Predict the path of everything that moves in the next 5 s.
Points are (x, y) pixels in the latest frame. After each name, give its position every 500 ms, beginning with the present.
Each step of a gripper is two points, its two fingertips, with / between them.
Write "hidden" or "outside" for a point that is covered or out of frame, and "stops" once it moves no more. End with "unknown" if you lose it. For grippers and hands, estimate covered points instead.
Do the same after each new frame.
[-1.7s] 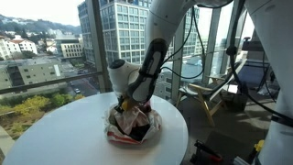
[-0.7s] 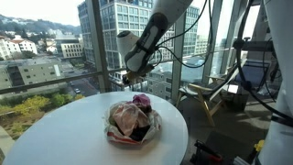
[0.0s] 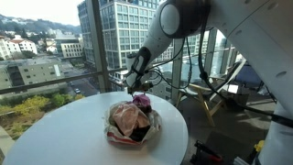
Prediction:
magenta cloth: (141, 101) (141, 101) (141, 102) (136, 101) (129, 95) (130, 94) (138, 98) (145, 101) (142, 110) (138, 117) (134, 121)
gripper: (144, 94)/(133, 96) (145, 98)/(135, 99) (145, 103)/(139, 103) (139, 100)/(137, 101) (133, 86)/(132, 86) (126, 76)/(124, 77) (136, 70)/(135, 71) (145, 88)/(143, 90) (142, 100)/(141, 102) (131, 107)/(129, 108) (128, 116)/(126, 117)

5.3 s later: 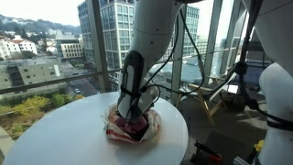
magenta cloth: (132, 123) (133, 118) (135, 115) (135, 115) (135, 115) (138, 115) (138, 115) (136, 115) (136, 116) (136, 119) (137, 119)
peach cloth: (126, 121) (126, 119) (126, 119) (126, 119) (126, 119) (124, 118) (122, 117) (120, 117) (120, 117) (120, 118) (124, 118)
gripper: (128, 117)/(126, 118) (133, 108)/(127, 112) (144, 92)/(132, 101) (151, 92)/(140, 102) (160, 102)/(149, 111) (161, 110)/(150, 118) (164, 111)/(152, 118) (160, 115)/(150, 120) (155, 118)/(152, 120) (154, 117)/(154, 117) (158, 107)/(158, 107)

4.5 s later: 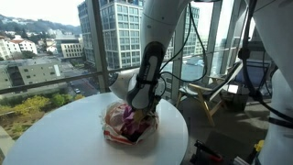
magenta cloth: (136, 119) (137, 119) (140, 119) (146, 122) (147, 120) stops
white and red plastic bag: (130, 124) (135, 123) (140, 122) (143, 125) stops
peach cloth: (120, 118) (125, 118) (129, 119) (131, 120) stops
black cloth: (134, 135) (138, 134) (141, 133) (144, 137) stops
gripper: (154, 117)/(154, 117) (158, 106)/(158, 106) (163, 107)/(163, 107) (164, 101)/(161, 110) (150, 98)/(141, 113) (135, 120)/(124, 136) (118, 128)/(106, 143) (117, 128)/(107, 142) (117, 123)/(106, 136) (123, 121)/(113, 133) (125, 124)/(114, 136)

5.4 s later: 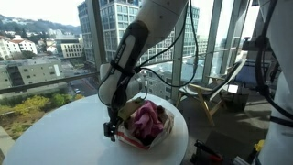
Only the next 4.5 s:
magenta cloth: (147, 120) (147, 120) (147, 120) (148, 120) (148, 120) (145, 120) (143, 120) (140, 122) (139, 124) (139, 124)
white and red plastic bag: (144, 126) (145, 126) (145, 127) (146, 127) (145, 127) (141, 127) (137, 126) (135, 129) stops
peach cloth: (133, 119) (133, 119) (133, 119) (134, 119) (134, 119) (132, 117) (130, 116) (128, 117) (126, 118) (125, 119)
black cloth: (145, 138) (145, 138) (145, 138) (146, 138) (145, 138) (142, 138) (139, 137) (138, 140) (137, 144) (136, 145)
gripper: (126, 129)/(114, 140) (129, 135)/(116, 146) (126, 139)/(116, 147) (122, 138)/(119, 141) (125, 143)/(125, 143) (123, 119)/(123, 119) (119, 107)/(119, 107) (123, 127)/(123, 127) (123, 116)/(116, 123) (127, 99)/(112, 110)

